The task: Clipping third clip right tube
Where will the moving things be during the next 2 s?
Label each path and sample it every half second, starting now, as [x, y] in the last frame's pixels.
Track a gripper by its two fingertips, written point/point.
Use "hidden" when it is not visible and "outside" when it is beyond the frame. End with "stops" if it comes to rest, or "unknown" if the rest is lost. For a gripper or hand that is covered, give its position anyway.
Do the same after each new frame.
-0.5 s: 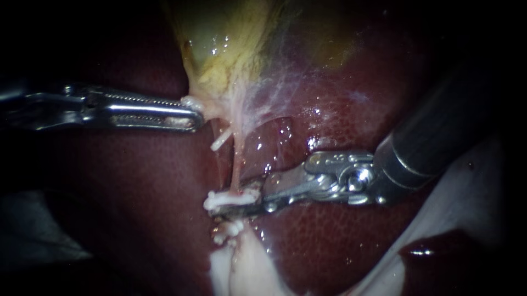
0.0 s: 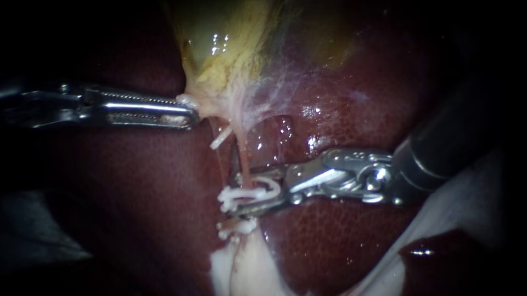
white V-shaped surgical clip: [256, 189] [276, 160] [240, 162] [241, 165] [235, 160]
right gripper: [226, 214]/[235, 177] [250, 180]/[252, 146] [214, 181]/[215, 151] [215, 185]/[211, 152] [206, 169]/[205, 169]

